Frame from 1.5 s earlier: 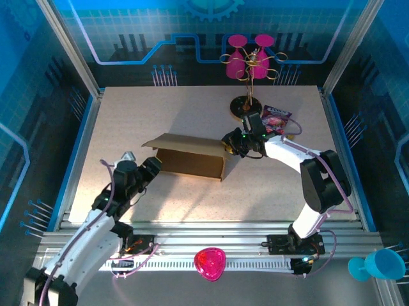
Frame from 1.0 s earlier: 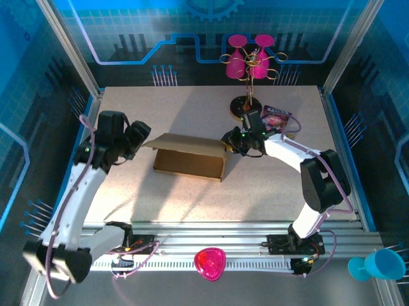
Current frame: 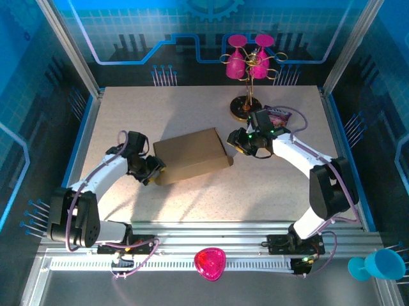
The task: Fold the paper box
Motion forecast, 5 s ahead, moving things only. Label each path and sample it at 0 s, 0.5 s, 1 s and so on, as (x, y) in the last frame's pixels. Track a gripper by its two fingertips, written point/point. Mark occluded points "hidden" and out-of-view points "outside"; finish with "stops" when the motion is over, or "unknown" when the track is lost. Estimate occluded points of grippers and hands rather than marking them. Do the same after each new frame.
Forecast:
brown cardboard box: (191, 156) (190, 156) (190, 156) (190, 153) (188, 151) (185, 150) (173, 151) (162, 153) stops
robot's left gripper: (154, 179)/(163, 170) (148, 167)/(159, 158) (153, 165)/(160, 159) (158, 165)/(160, 162) (158, 167)/(160, 165) (157, 171)/(158, 171) (155, 179)/(155, 179) (154, 183)/(154, 183) stops
robot's right gripper: (229, 142)/(236, 148) (226, 147)/(236, 151) (221, 151)/(231, 155) (226, 144)/(236, 149) (223, 142)/(233, 146) (220, 133)/(230, 137) (211, 134)/(221, 137) (196, 113)/(208, 111) (164, 127)/(178, 115) (159, 136)/(172, 124) (160, 138)/(171, 130)

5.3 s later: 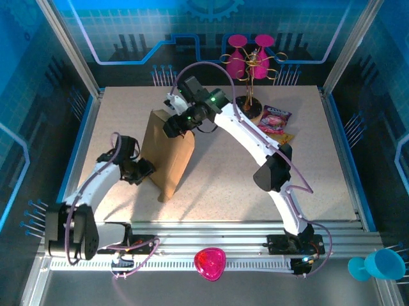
brown cardboard box: (166, 152) (183, 149) (200, 146) (202, 144) (201, 143) (200, 144) (199, 146) (200, 147) (200, 149) (198, 150) (194, 150)
robot's left gripper: (146, 177)/(153, 172) (135, 156)/(145, 144) (152, 162)/(158, 146) (160, 159)/(159, 141) (172, 158)/(169, 140) (177, 159)/(174, 141) (176, 159)/(172, 141) (176, 158)/(173, 144) (177, 160)/(174, 148) (169, 165)/(166, 154) (165, 164)/(162, 153)
robot's right gripper: (167, 135)/(175, 130) (197, 131)/(206, 134) (222, 130)/(226, 141) (226, 131)/(229, 142) (226, 131)/(228, 142) (224, 133)/(226, 144) (224, 134)/(225, 145) (223, 135)/(225, 147) (223, 133)/(225, 148) (246, 120)/(251, 134) (202, 160)/(209, 145)

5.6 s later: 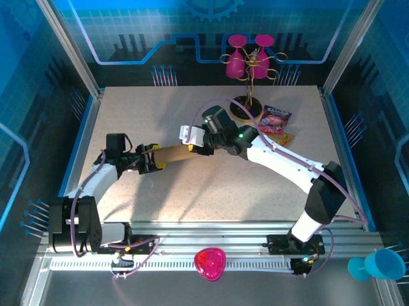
brown cardboard box: (190, 150) (190, 148) (190, 146) (190, 146) (190, 146) (190, 146) (190, 146) (190, 145) (191, 144) (191, 141) (189, 138)
robot's right gripper: (191, 146)/(192, 136) (162, 141)/(173, 139) (151, 159)/(164, 165) (144, 151)/(156, 158) (145, 153)/(152, 156) (142, 147)/(154, 154) (148, 150)/(153, 153) (151, 152)/(152, 153) (154, 152)/(154, 153) stops

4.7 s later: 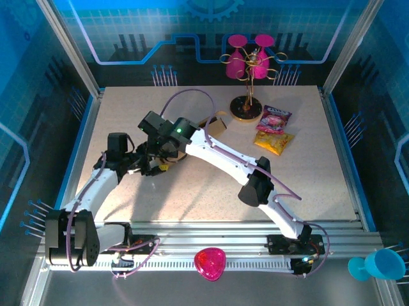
robot's left gripper: (168, 164)/(163, 148) (167, 161)/(163, 149) (169, 161)/(165, 146) (171, 156)/(168, 145) stops
robot's right gripper: (156, 153)/(156, 153) (157, 153)/(157, 153) (157, 153)/(158, 152) (159, 150)/(159, 150) (160, 151)/(161, 150) (162, 150)/(163, 150) (159, 150)/(162, 149) (157, 152)/(161, 151) (161, 149)/(162, 149) stops

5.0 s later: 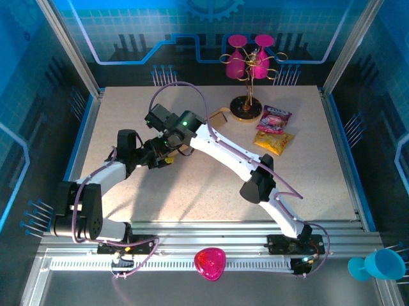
robot's left gripper: (173, 157)/(169, 144) (172, 156)/(170, 147) (172, 156)/(170, 147) (173, 157)/(170, 145) (174, 159)/(170, 145) (173, 160)/(170, 146) (174, 161)/(170, 147) (173, 162)/(170, 149) (163, 163)/(159, 148) (163, 161)/(159, 146) (167, 160)/(162, 144)

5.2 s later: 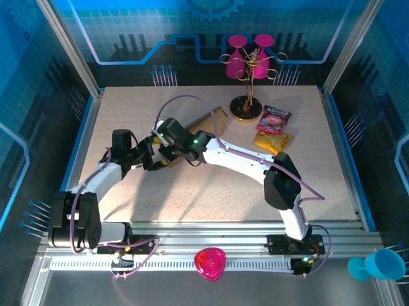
robot's left gripper: (168, 159)/(163, 142) (173, 156)/(168, 138) (175, 156)/(171, 139) (175, 153)/(172, 142) (175, 152)/(172, 140) (173, 151)/(170, 140) (170, 150)/(166, 139) (168, 151)/(164, 140) stops
robot's right gripper: (165, 149)/(166, 148) (166, 149)/(166, 149) (166, 149)/(166, 149) (166, 153)/(169, 152) (170, 150)/(182, 147) (229, 114)/(238, 115) (226, 114)/(234, 109) (221, 113)/(227, 106) (220, 109)/(223, 106) (221, 109)/(221, 108) (219, 109)/(219, 109)

